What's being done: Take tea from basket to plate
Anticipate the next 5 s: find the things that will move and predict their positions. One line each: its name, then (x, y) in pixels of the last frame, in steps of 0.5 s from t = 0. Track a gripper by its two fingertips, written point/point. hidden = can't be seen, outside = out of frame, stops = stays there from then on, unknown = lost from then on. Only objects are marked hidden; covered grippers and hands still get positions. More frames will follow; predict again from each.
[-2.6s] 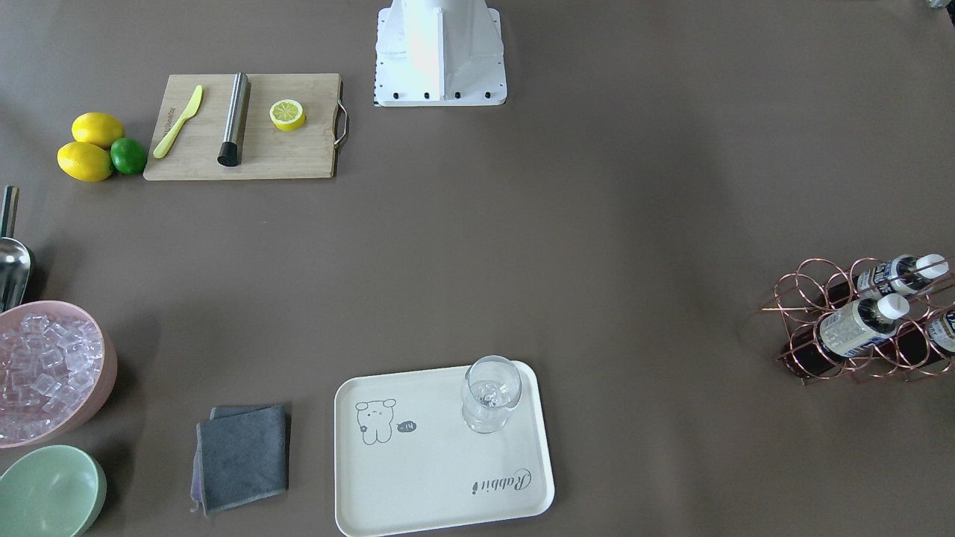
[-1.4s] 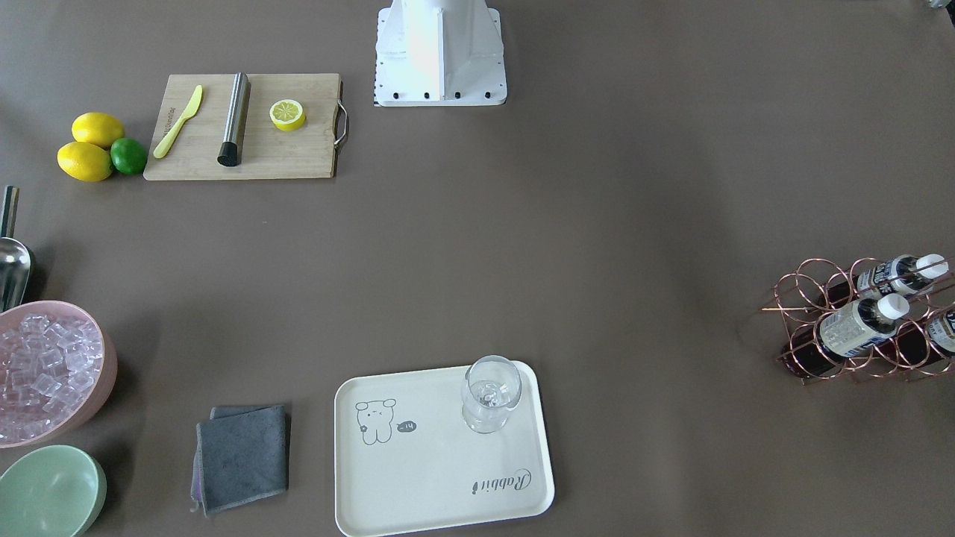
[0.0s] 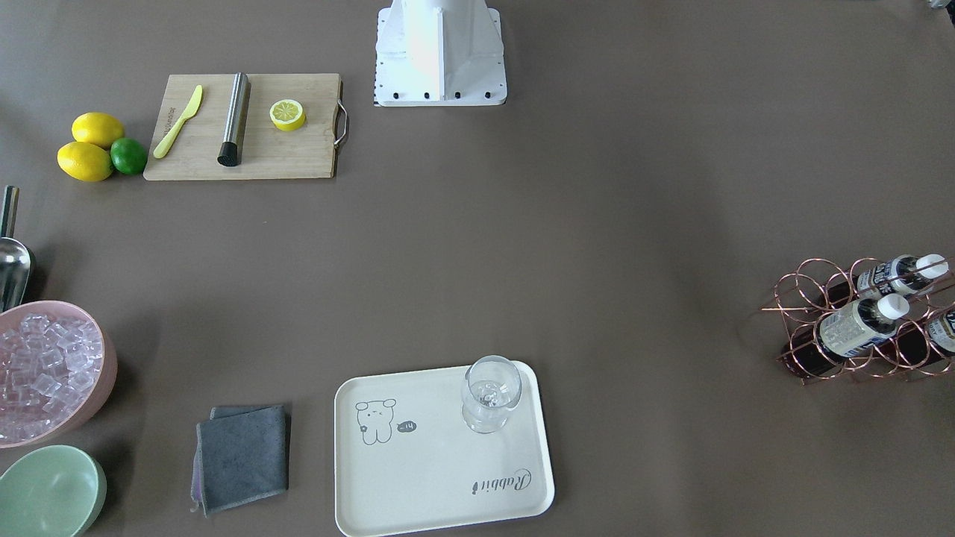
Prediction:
copper wire basket: (874, 318) (876, 314) (877, 311) (840, 306) (792, 298) (728, 279) (664, 260) (600, 241) (530, 219) (477, 197) (470, 175)
white-capped tea bottle: (846, 333) (848, 335) (850, 337) (803, 335) (744, 330) (683, 312) (622, 295) (559, 276) (487, 252) (431, 228) (420, 206)
white-capped tea bottle: (883, 283) (886, 281) (889, 278) (846, 273) (790, 265) (728, 244) (666, 223) (603, 203) (533, 185) (479, 166) (469, 146)
white-capped tea bottle: (940, 336) (943, 332) (946, 329) (911, 324) (865, 317) (806, 295) (746, 273) (684, 252) (608, 231) (548, 212) (531, 193)
robot's left gripper: outside outside outside outside (931, 247)/(920, 232) (854, 222)/(843, 208) (776, 187)/(765, 173) (680, 144)/(670, 130) (582, 121)/(574, 108) (504, 110)/(499, 99) (477, 107)/(474, 96)
robot's right gripper: outside outside outside outside outside outside outside outside (94, 288)/(27, 329) (143, 289)/(75, 336) (213, 257)/(155, 311)

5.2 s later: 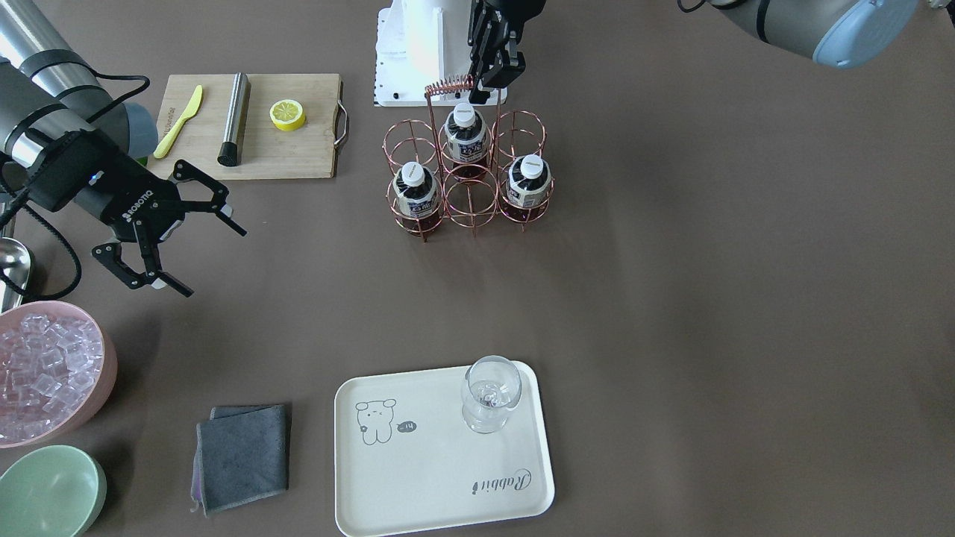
white-capped tea bottle: (416, 197) (416, 198) (416, 198) (417, 199) (418, 200) (418, 201) (419, 204) (421, 208) stops
robot's right gripper: (245, 237)/(195, 293) (296, 196)/(257, 256) (339, 176)/(306, 235) (381, 159)/(356, 208) (405, 140)/(383, 186) (414, 145)/(390, 191) (425, 157)/(400, 203) (427, 161)/(402, 207) (431, 166)/(404, 212) stops

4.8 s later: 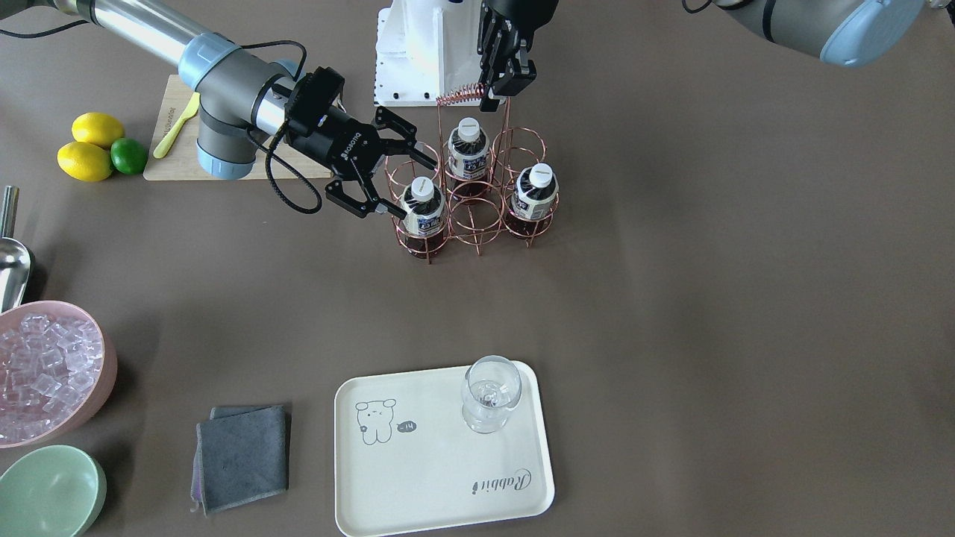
copper wire basket: (473, 183) (474, 184) (474, 185) (473, 183) (472, 188) (471, 193) (469, 197) (467, 196) (465, 196) (493, 207) (547, 228)
white-capped tea bottle: (424, 215) (424, 215) (424, 214) (424, 212) (420, 207) (417, 203) (402, 213) (352, 265) (302, 316) (301, 366) (341, 415)
white-capped tea bottle: (469, 157) (469, 157) (469, 157) (467, 157) (466, 161) (465, 165) (464, 168) (465, 167) (465, 166) (494, 177) (548, 198)
white-capped tea bottle: (533, 198) (534, 199) (534, 199) (533, 198) (532, 202) (532, 205) (531, 208) (529, 210) (528, 212) (558, 225) (618, 247)
robot's left gripper: (486, 114)/(483, 103) (489, 115)/(485, 104) (490, 115)/(486, 104) (490, 114)/(486, 103) (490, 113)/(487, 102) (491, 112)/(487, 101) (491, 112)/(487, 101) (491, 112)/(487, 101) (494, 113)/(490, 103) (515, 120)/(510, 109) (588, 142)/(582, 131)
robot's right gripper: (436, 169)/(409, 214) (438, 173)/(415, 212) (436, 185)/(421, 208) (438, 184)/(427, 202) (445, 169)/(434, 188) (435, 166)/(422, 186) (429, 158)/(414, 180) (392, 170)/(374, 194) (315, 252)/(290, 277) (282, 386)/(250, 410) (338, 424)/(307, 447)

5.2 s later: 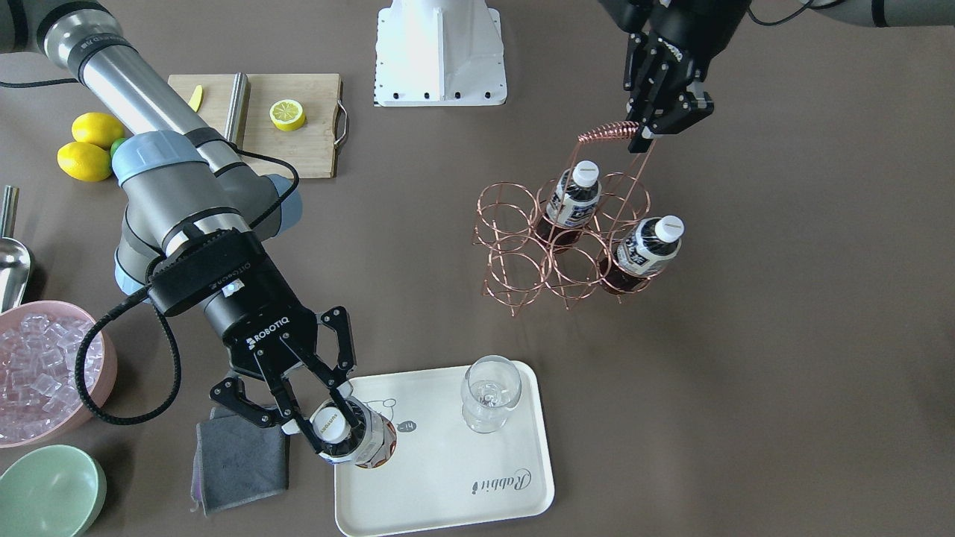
copper wire basket: (567, 236) (650, 258) (730, 278) (788, 282) (846, 286) (878, 291) (888, 298) (892, 307) (896, 315) stops
white-capped tea bottle: (357, 434) (366, 436) (375, 437) (376, 432) (377, 427) (373, 424) stops
white-capped tea bottle: (569, 206) (653, 226) (735, 245) (793, 249) (851, 254) (885, 258) (896, 264) (901, 273) (906, 281) stops
white-capped tea bottle: (640, 255) (728, 276) (812, 296) (862, 303) (912, 311) (938, 313) (944, 318) (946, 327) (948, 336) stops
robot's left gripper: (633, 153)/(626, 141) (751, 175)/(742, 163) (862, 211)/(851, 197) outside outside outside outside outside outside outside outside
robot's right gripper: (353, 428)/(324, 449) (368, 446)/(339, 465) (375, 430)/(349, 447) (377, 425)/(352, 441) (380, 421)/(355, 437) (377, 417)/(353, 433) (374, 416)/(350, 432) (372, 415)/(348, 431) (373, 408)/(343, 429) (388, 383)/(324, 429) (386, 372)/(318, 421)

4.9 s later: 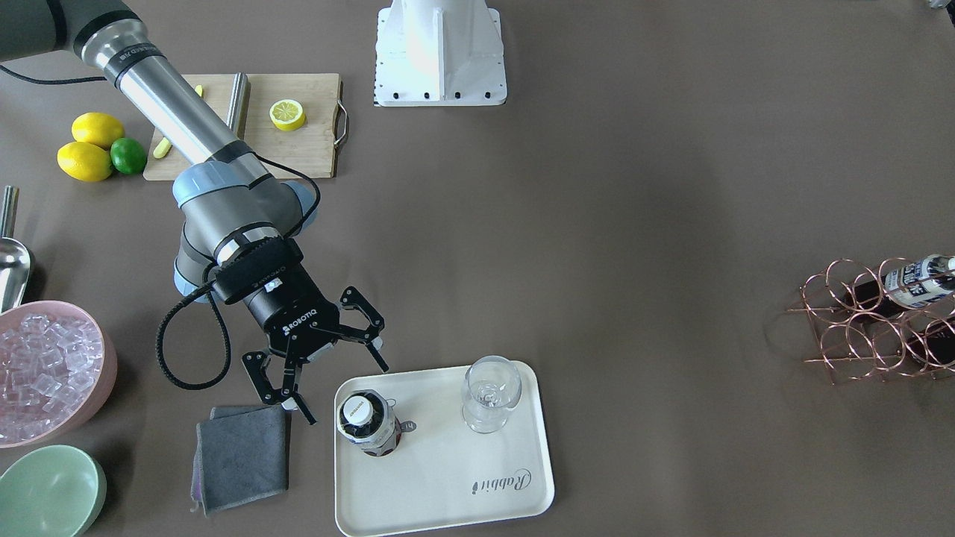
robot's right gripper: (386, 374)/(319, 422) (369, 353)/(292, 411) (223, 282)/(127, 344) (17, 278)/outside outside outside outside outside outside outside outside

